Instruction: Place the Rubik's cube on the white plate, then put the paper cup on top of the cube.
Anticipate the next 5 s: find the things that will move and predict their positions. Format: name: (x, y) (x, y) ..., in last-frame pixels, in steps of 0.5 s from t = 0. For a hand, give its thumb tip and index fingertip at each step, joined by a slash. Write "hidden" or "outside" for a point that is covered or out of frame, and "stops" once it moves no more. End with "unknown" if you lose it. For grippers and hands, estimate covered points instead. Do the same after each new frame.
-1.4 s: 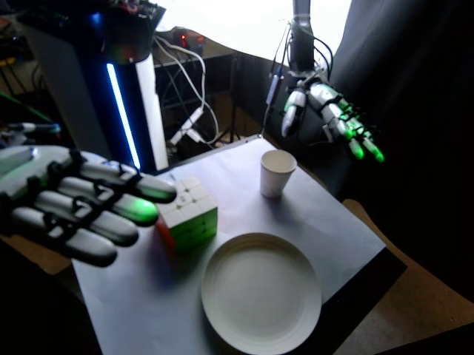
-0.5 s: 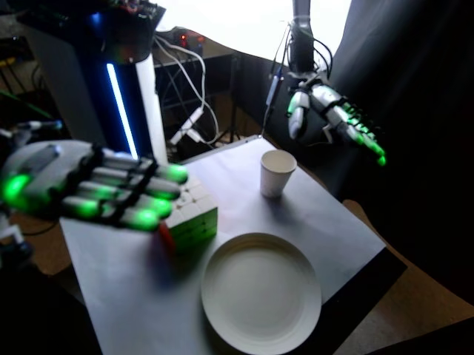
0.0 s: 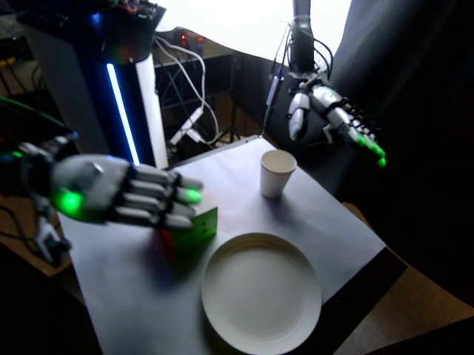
Rubik's cube: (186, 214) (186, 214) (186, 213) (193, 211) (233, 232) (258, 261) (265, 279) (268, 282) stops
left robot hand: (159, 180)/(201, 186) (165, 180)/(205, 193) (170, 180)/(208, 200) (179, 176)/(217, 193) (219, 193)/(260, 215) (246, 217)/(291, 259) (253, 234)/(309, 272) (215, 215)/(277, 237) (167, 192)/(219, 209) (153, 192)/(189, 213) (151, 193)/(187, 215)
right robot hand: (294, 139)/(363, 145) (295, 140)/(362, 146) (295, 142)/(360, 146) (295, 143)/(356, 147) (299, 145)/(362, 150) (299, 147)/(362, 151) (298, 148)/(361, 152) (293, 145)/(357, 147) (278, 138)/(343, 140) (260, 134)/(320, 140) (256, 148)/(307, 160)

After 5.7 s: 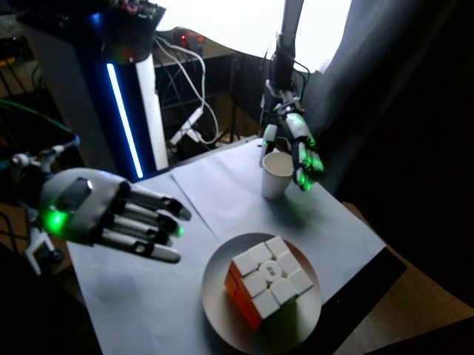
white paper cup: (278, 175) (278, 174) (280, 170) (288, 166) (300, 183) (292, 215) (298, 238) (293, 238) (288, 239) (284, 239) (284, 244)
right robot hand: (261, 165)/(300, 184) (261, 166)/(294, 178) (263, 164)/(294, 172) (268, 158)/(302, 160) (276, 171)/(316, 180) (268, 195)/(306, 220) (270, 220)/(314, 251) (265, 220)/(309, 253) (261, 219)/(305, 255) (256, 218)/(300, 257) (257, 224)/(310, 270)

